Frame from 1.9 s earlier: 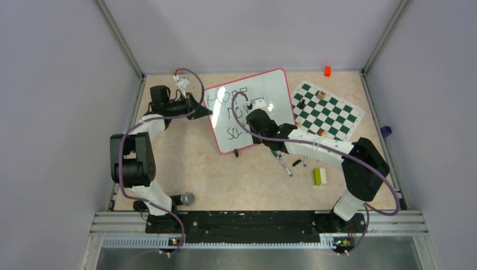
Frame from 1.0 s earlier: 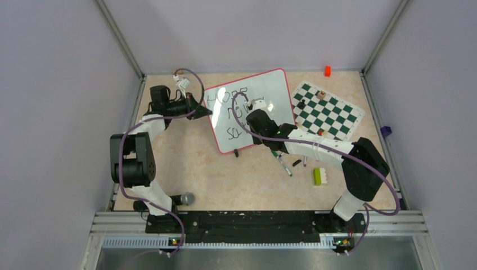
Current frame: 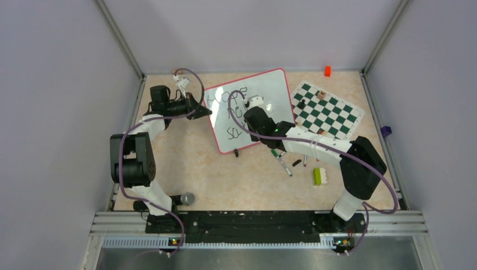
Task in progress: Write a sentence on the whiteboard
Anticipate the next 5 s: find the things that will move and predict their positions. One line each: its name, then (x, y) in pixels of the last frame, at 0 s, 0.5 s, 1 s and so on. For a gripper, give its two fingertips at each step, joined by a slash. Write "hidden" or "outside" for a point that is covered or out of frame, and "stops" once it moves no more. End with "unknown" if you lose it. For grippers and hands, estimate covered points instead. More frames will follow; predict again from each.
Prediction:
black marker: (247, 122) (246, 119) (255, 125) (264, 124) (263, 123) (262, 121) (261, 120) (260, 116) (259, 112) stops
robot's right gripper: (254, 130)/(256, 130) (254, 126)/(256, 126) (258, 130)/(260, 130) (264, 126)/(265, 126) (267, 128)/(268, 128) (263, 129)/(265, 129) (263, 130)/(265, 130) (263, 131)/(264, 131) (261, 124)/(263, 123) stops

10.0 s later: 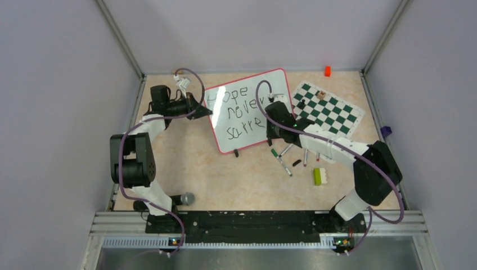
black marker: (267, 118) (281, 122) (276, 120) (269, 117) (266, 113) (263, 112) (262, 113) (263, 116) (262, 116) (261, 113) (261, 111)
robot's right gripper: (269, 131)/(270, 131) (282, 122)/(284, 122) (276, 127)/(278, 127) (269, 126)/(270, 125) (270, 123)/(271, 123) (268, 123)/(270, 122) (268, 124)/(270, 123) (269, 128)/(270, 128) (269, 128)/(270, 128) (267, 123)/(269, 123) (269, 122)/(270, 121)

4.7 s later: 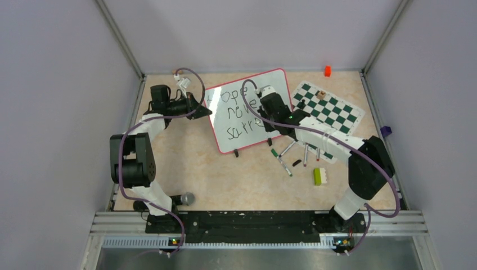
black marker: (260, 112) (261, 111) (262, 114) (264, 115) (267, 112) (270, 108) (270, 108) (269, 109) (268, 110) (268, 107) (268, 103)
robot's right gripper: (267, 123)/(269, 122) (269, 122)/(271, 121) (271, 125)/(273, 124) (272, 127)/(273, 127) (273, 123)/(275, 123) (277, 121)/(279, 120) (275, 118)/(277, 118) (274, 119)/(275, 118) (273, 122)/(274, 121) (277, 123)/(278, 122) (275, 116)/(276, 116)

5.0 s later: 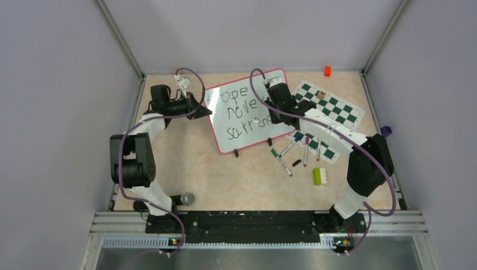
black marker: (268, 103) (268, 102) (269, 105) (271, 106) (275, 105) stops

